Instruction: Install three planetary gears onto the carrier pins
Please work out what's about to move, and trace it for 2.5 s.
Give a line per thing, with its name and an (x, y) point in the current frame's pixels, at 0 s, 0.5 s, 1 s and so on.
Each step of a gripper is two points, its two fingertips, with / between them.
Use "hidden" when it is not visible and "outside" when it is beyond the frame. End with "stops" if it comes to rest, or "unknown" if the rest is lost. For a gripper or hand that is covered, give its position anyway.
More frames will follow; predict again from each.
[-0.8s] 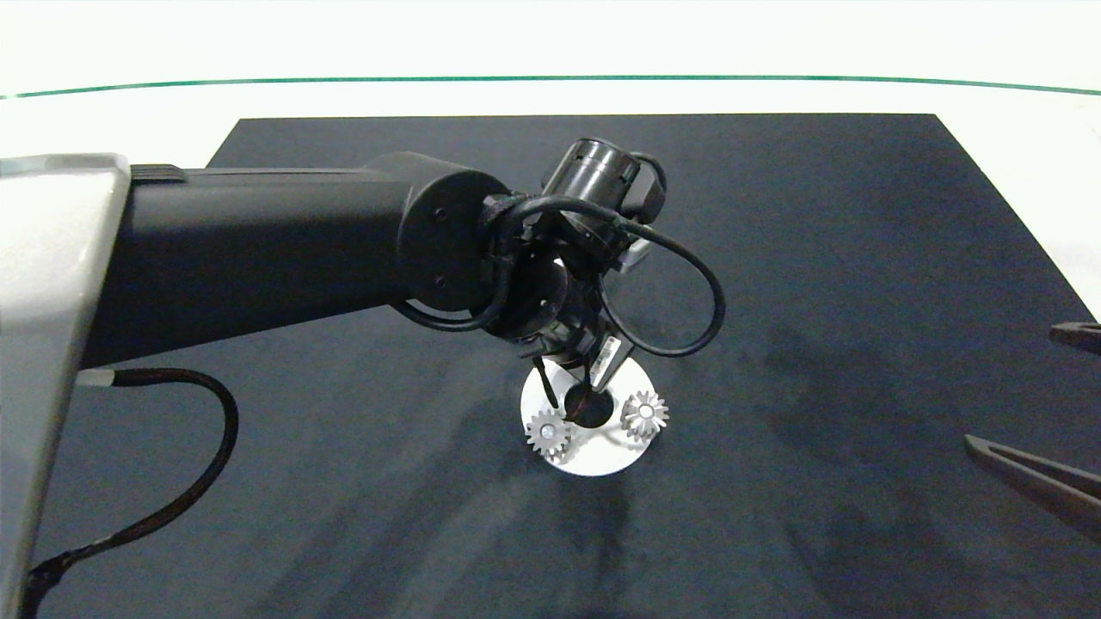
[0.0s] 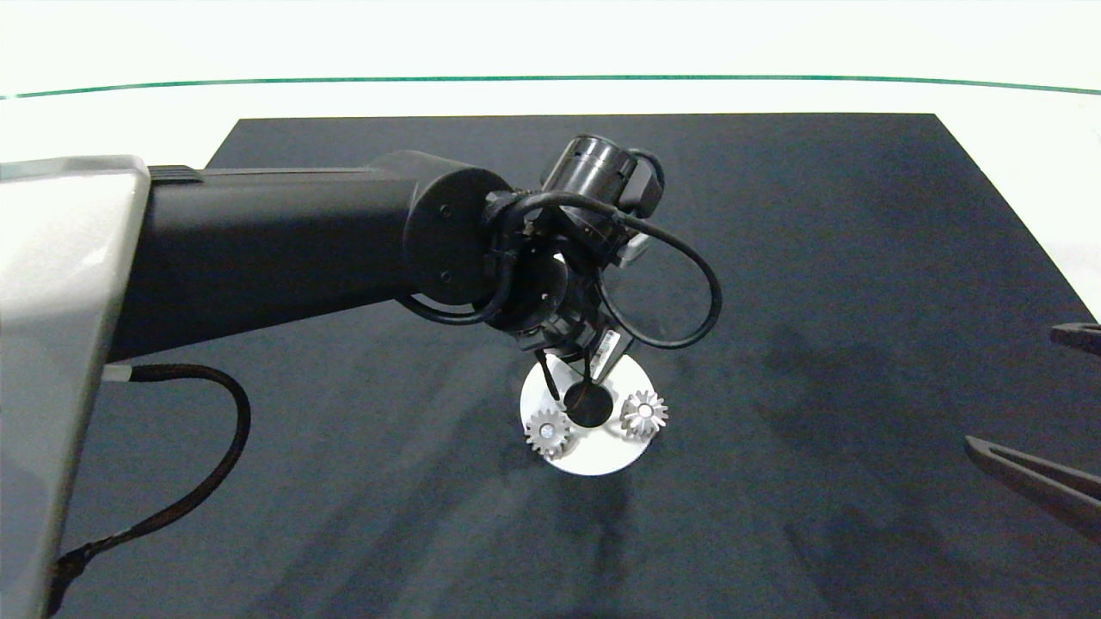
robot's left gripper: (572, 329)/(586, 340) (573, 329)/(587, 340) (573, 331)/(587, 342) (545, 310)/(618, 365) (522, 295)/(599, 351) (340, 268)/(438, 318)
robot's right gripper: (973, 429)/(1067, 328) (973, 429)/(1066, 329) (971, 430)/(1064, 330) (972, 430)/(1065, 329) (974, 429)/(1068, 329) (980, 401)/(1080, 307)

